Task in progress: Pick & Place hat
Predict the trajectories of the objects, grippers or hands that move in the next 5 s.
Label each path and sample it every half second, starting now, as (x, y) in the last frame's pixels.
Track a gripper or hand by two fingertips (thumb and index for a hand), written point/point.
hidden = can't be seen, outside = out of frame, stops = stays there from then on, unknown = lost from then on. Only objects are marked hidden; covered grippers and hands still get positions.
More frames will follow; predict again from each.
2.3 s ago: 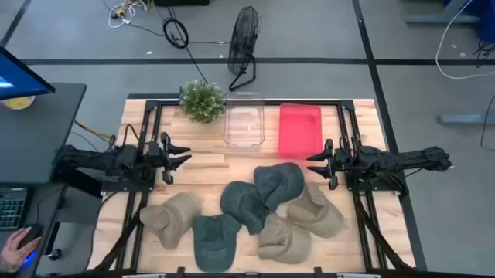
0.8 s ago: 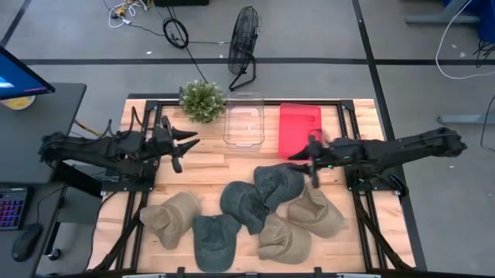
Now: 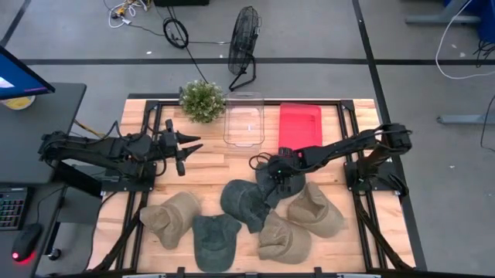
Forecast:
dark green cap: (278, 185) (273, 186) (282, 171) (300, 146) (309, 130) (306, 130) stops
robot's right gripper: (274, 177)/(274, 169) (270, 177)/(270, 177) (269, 171)/(269, 171) (298, 140)/(298, 140) (310, 121)/(310, 121) (298, 130)/(298, 130) (294, 135)/(291, 132) (300, 135)/(301, 129) (312, 130)/(316, 126) (309, 125)/(312, 122) (309, 125)/(309, 125)

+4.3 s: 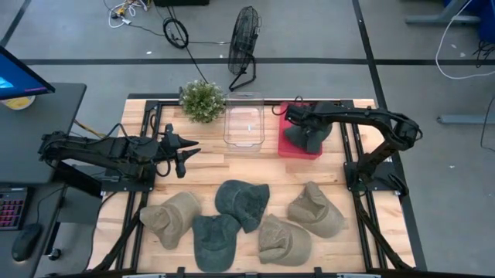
dark green cap: (308, 131) (306, 132) (303, 134) (301, 136) (300, 138) stops
dark green cap: (243, 204) (243, 204) (243, 204) (243, 204) (243, 204) (242, 204) (241, 204) (239, 199) (255, 179) (298, 132) (302, 131)
robot's left gripper: (199, 143)/(200, 149) (198, 144)/(200, 149) (198, 144)/(200, 149) (198, 144)/(200, 149) (198, 144)/(200, 149) (204, 157)/(205, 162) (211, 183)/(212, 188) stops
robot's right gripper: (310, 127)/(314, 124) (313, 123)/(313, 122) (302, 128)/(302, 128) (297, 135)/(297, 132) (278, 151)/(278, 142) (254, 191)/(251, 182) (249, 200)/(246, 192) (244, 194)/(244, 193) (261, 166)/(261, 166) (312, 128)/(313, 127) (308, 130)/(309, 130)

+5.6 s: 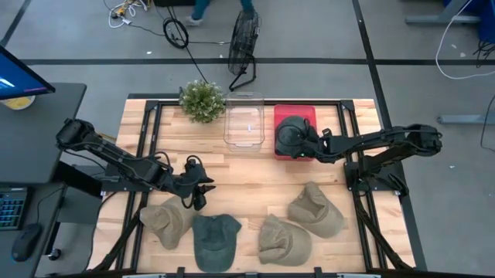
dark green cap: (215, 242) (215, 242) (215, 242) (215, 242) (215, 242) (219, 242) (233, 221) (248, 177) (247, 167) (247, 170) (247, 175)
robot's left gripper: (214, 181)/(215, 187) (214, 182)/(215, 187) (219, 187)/(220, 193) (215, 214)/(214, 223) (214, 242)/(211, 251) (211, 250)/(210, 253) (235, 219)/(235, 219) (243, 174)/(243, 175) (244, 168)/(244, 168) (242, 175)/(242, 175) (241, 181)/(241, 182)
robot's right gripper: (301, 139)/(304, 137) (284, 139)/(291, 132) (275, 151)/(280, 142) (272, 158)/(277, 148) (269, 160)/(273, 150) (267, 159)/(271, 150) (264, 160)/(268, 150) (257, 170)/(260, 160) (249, 164)/(254, 156) stops

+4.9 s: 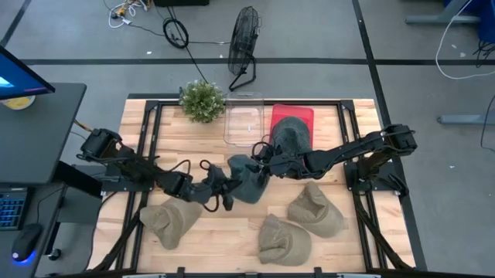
dark green cap: (247, 178) (244, 164) (242, 160) (240, 156) (257, 143) (290, 131) (294, 131) (291, 135) stops
human hand: outside (2, 252)/(9, 251) (1, 251)/(6, 246) (1, 251)/(3, 242) (1, 263)/(6, 261) (1, 259)/(3, 251) (1, 253)/(6, 244) (1, 245)/(10, 238) stops
robot's left gripper: (241, 181)/(241, 181) (242, 170)/(242, 170) (244, 166)/(244, 166) (246, 166)/(247, 166) (247, 164)/(249, 169) (246, 162)/(249, 168) (246, 157)/(249, 163) (245, 153)/(249, 159) (244, 152)/(248, 158) (244, 152)/(248, 157) (244, 157)/(247, 163)
robot's right gripper: (246, 166)/(251, 158) (262, 168)/(267, 160) (263, 168)/(268, 160) (261, 161)/(264, 157) (264, 163)/(264, 162) (311, 141)/(311, 140) (317, 142)/(317, 141) (313, 142)/(313, 141) (302, 133)/(302, 128) (296, 123)/(299, 113) (290, 137)/(293, 133)

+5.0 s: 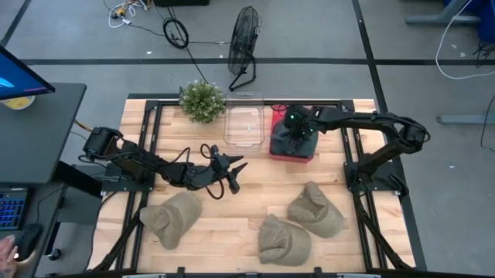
tan cap: (171, 219) (171, 219) (171, 219) (171, 219) (171, 219) (172, 219) (182, 218) (212, 203) (235, 143) (245, 117) (245, 115)
robot's left gripper: (244, 157)/(247, 163) (243, 157)/(247, 163) (243, 156)/(246, 162) (226, 163)/(229, 169) (190, 190)/(190, 196) (161, 204)/(161, 211) (172, 209)/(171, 214) (202, 198)/(202, 198) (221, 137)/(221, 137) (232, 116)/(232, 116) (232, 111)/(233, 111)
robot's right gripper: (290, 137)/(293, 133) (293, 137)/(294, 135) (297, 143)/(300, 138) (297, 149)/(298, 149) (286, 147)/(288, 144) (276, 149)/(279, 143) (275, 149)/(278, 143) (270, 147)/(273, 140) (276, 153)/(279, 146) (279, 163)/(281, 156) (279, 164)/(281, 156)

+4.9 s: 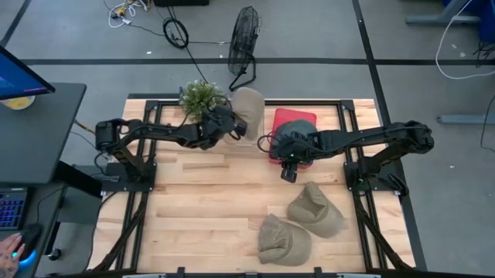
robot's left gripper: (233, 111)/(233, 111) (236, 114)/(236, 114) (241, 114)/(244, 117) (231, 119)/(237, 125) (238, 118)/(242, 121) (244, 130)/(244, 130) (242, 133)/(245, 137) (238, 145)/(240, 153) stops
robot's right gripper: (279, 164)/(281, 156) (279, 164)/(281, 156) (279, 163)/(280, 156) (278, 164)/(280, 156) (278, 164)/(280, 156) (277, 163)/(279, 156) (278, 169)/(279, 162) (296, 201)/(296, 193) (300, 216)/(302, 209) (297, 221)/(300, 215) (303, 221)/(304, 221)

